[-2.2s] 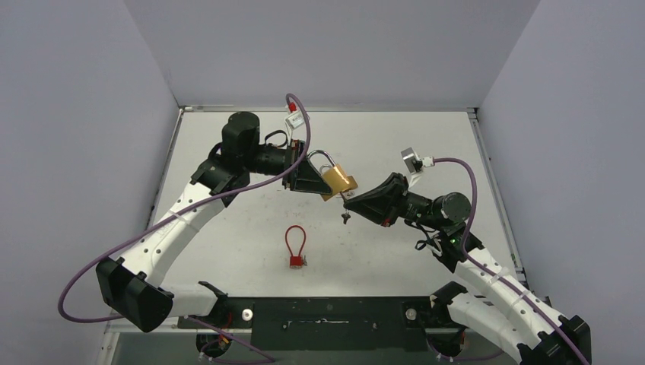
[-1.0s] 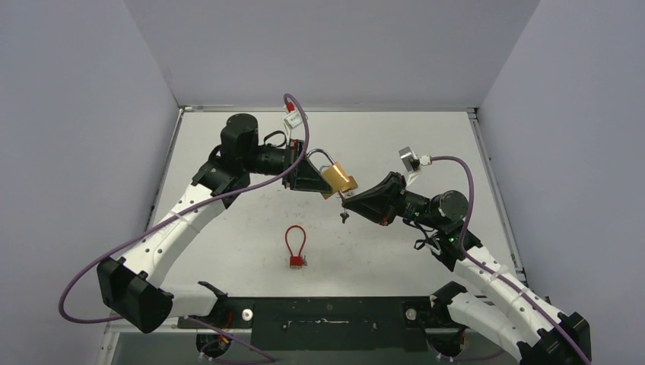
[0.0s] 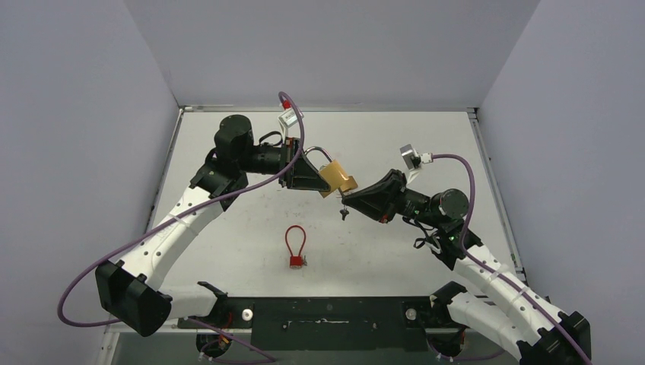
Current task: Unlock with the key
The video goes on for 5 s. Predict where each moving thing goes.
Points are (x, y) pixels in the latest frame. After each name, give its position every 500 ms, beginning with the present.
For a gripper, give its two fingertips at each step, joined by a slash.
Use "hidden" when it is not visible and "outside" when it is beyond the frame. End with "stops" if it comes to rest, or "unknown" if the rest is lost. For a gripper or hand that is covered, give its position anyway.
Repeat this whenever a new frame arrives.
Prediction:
brass padlock: (330, 173) (330, 173) (328, 173) (324, 180) (322, 181) (320, 176) (324, 175) (326, 183) (328, 202) (327, 209) (325, 211)
brass padlock's keys on a ring: (344, 207) (344, 207) (342, 208) (339, 211) (335, 209) (334, 202) (340, 198) (341, 208) (340, 226) (335, 228) (333, 234)
robot's left gripper: (330, 185)/(331, 185) (331, 185)/(331, 186) (330, 185)/(330, 186) (326, 191)/(326, 193) (326, 193)/(326, 196) (324, 186)/(325, 189) (329, 183)/(329, 188) (330, 189)/(331, 194) (330, 210)/(330, 215) (327, 217)/(327, 222) (325, 218)/(325, 223)
robot's right gripper: (344, 198)/(344, 197) (344, 199)/(344, 198) (342, 199)/(342, 198) (339, 202)/(339, 201) (333, 197)/(333, 196) (331, 190)/(331, 190) (336, 186)/(334, 187) (356, 172)/(359, 175) (325, 174)/(339, 157) (318, 191)/(322, 181) (311, 203)/(312, 198)

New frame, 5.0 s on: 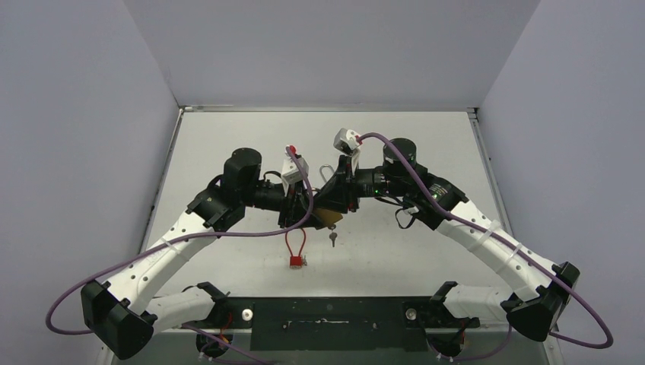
brass padlock: (324, 211) (322, 208) (327, 202) (362, 192) (400, 188) (403, 196) (386, 201) stops
brass padlock's keys on a ring: (333, 235) (327, 233) (328, 226) (359, 215) (401, 209) (402, 214) (392, 213) stops
robot's left gripper: (325, 217)/(325, 222) (321, 216)/(322, 221) (307, 190)/(321, 213) (297, 188)/(317, 203) (290, 191)/(313, 202) (278, 194)/(303, 200) (274, 199)/(300, 203) (264, 209)/(291, 208) (251, 203)/(277, 196) (244, 203)/(269, 194) (242, 203)/(267, 194)
robot's right gripper: (312, 202)/(313, 198) (312, 199)/(313, 196) (334, 181)/(336, 180) (361, 181)/(364, 181) (402, 172)/(405, 172) (395, 175)/(398, 175) (371, 186)/(374, 184) (357, 189)/(375, 186) (309, 224)/(323, 220) (305, 259)/(313, 255) (302, 263)/(306, 260)

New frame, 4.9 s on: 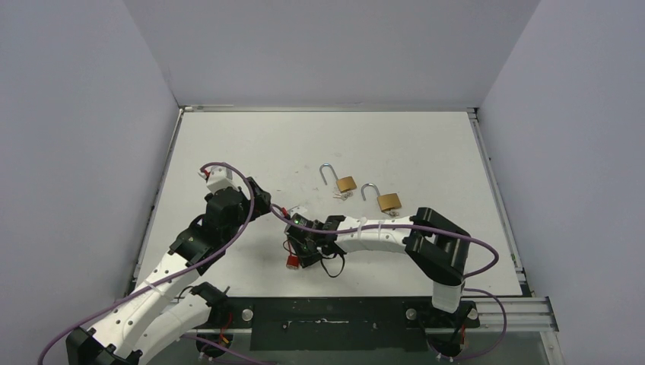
small silver keys: hidden hidden hidden (312, 212) (311, 212) (309, 209) (307, 205) (306, 202) (305, 198) stops
robot's left gripper: (242, 203)/(267, 194) (240, 203)/(265, 193) (243, 203)/(267, 193) (287, 190)/(306, 191) (310, 198)/(316, 202) (314, 200)/(315, 201) (310, 192)/(310, 192) (308, 184)/(309, 184) (307, 182)/(308, 183) (306, 180)/(307, 181) (303, 176)/(307, 181)
robot's right gripper: (302, 264)/(307, 261) (302, 261)/(304, 260) (311, 245)/(313, 244) (318, 206)/(320, 205) (311, 211)/(312, 209) (312, 211)/(313, 209) (310, 206)/(320, 192) (307, 194)/(311, 186) (305, 192)/(306, 191) stops

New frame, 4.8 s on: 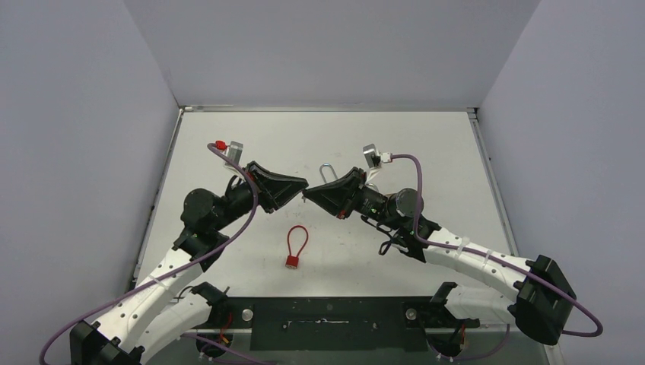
red cable padlock: (295, 250) (295, 250) (295, 250) (295, 250) hidden hidden (296, 250) (298, 246) (299, 236) (300, 225) (301, 220)
small silver keys: (304, 197) (312, 196) (332, 200) (351, 208) (357, 213) (357, 219) (358, 224) (354, 228) (342, 236) (329, 244) (316, 242)
robot's left gripper: (306, 179)/(307, 180) (285, 172)/(298, 176) (278, 203)/(298, 203) (283, 249)/(306, 252) (286, 262)/(300, 263) (289, 260)/(301, 259) (287, 263)/(300, 260) (288, 258)/(305, 257) (292, 256)/(301, 256) (294, 233)/(303, 228) (299, 230)/(307, 225)
robot's right gripper: (305, 191)/(306, 190) (311, 193)/(311, 192) (333, 200)/(334, 200) (353, 210)/(355, 210) (360, 216)/(361, 217) (358, 222)/(360, 222) (359, 226)/(361, 226) (360, 228)/(362, 228) (359, 229)/(360, 229) (335, 245)/(336, 245) (316, 240)/(317, 240)

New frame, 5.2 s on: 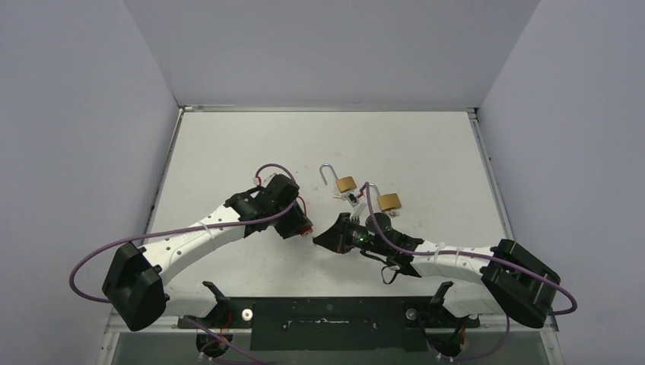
red cable padlock: (302, 219) (302, 219) (302, 219) (301, 217) (297, 216) (296, 216) (296, 214) (295, 213) (292, 212) stops
small silver keys: (312, 239) (311, 241) (310, 241) (308, 239) (304, 237) (303, 236) stops
robot's left gripper: (301, 230)/(309, 224) (302, 231)/(310, 226) (302, 230)/(310, 225) (300, 229)/(308, 223) (297, 228)/(305, 222) (296, 228)/(304, 222) (296, 227)/(304, 221) (298, 226)/(305, 220) (299, 222)/(306, 216) (293, 222)/(299, 215) (294, 223)/(301, 216)
robot's right gripper: (314, 240)/(315, 240) (313, 241)/(314, 241) (312, 240)/(314, 240) (310, 238)/(311, 238) (306, 237)/(307, 237) (305, 236)/(306, 236) (304, 234)/(306, 235) (307, 233)/(308, 233) (309, 229)/(311, 229) (301, 228)/(303, 228) (302, 228)/(303, 228)

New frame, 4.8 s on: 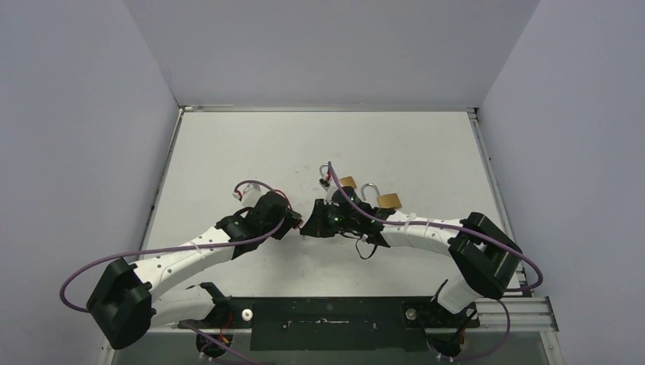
red cable padlock: (288, 211) (289, 210) (287, 211) (292, 211) (294, 211) (294, 211) (294, 211) (289, 212) (285, 208) (290, 199) (293, 191)
small silver keys: (301, 232) (303, 230) (300, 231) (305, 229) (305, 230) (306, 232) (306, 231) (301, 232) (300, 226) (304, 219) (307, 212)
robot's left gripper: (293, 224)/(299, 217) (295, 223)/(301, 216) (293, 225)/(299, 218) (300, 225)/(306, 218) (300, 224)/(306, 217) (300, 224)/(306, 217) (299, 224)/(305, 217) (296, 226)/(302, 219) (293, 222)/(298, 215) (301, 209)/(304, 202) (303, 202)/(305, 196)
robot's right gripper: (301, 230)/(303, 230) (303, 228)/(305, 227) (299, 227)/(300, 227) (306, 226)/(316, 222) (305, 227)/(312, 225) (307, 228)/(311, 226) (306, 229)/(308, 228) (303, 229)/(304, 229) (301, 224)/(302, 224) (308, 214)/(308, 214) (309, 208)/(309, 209)

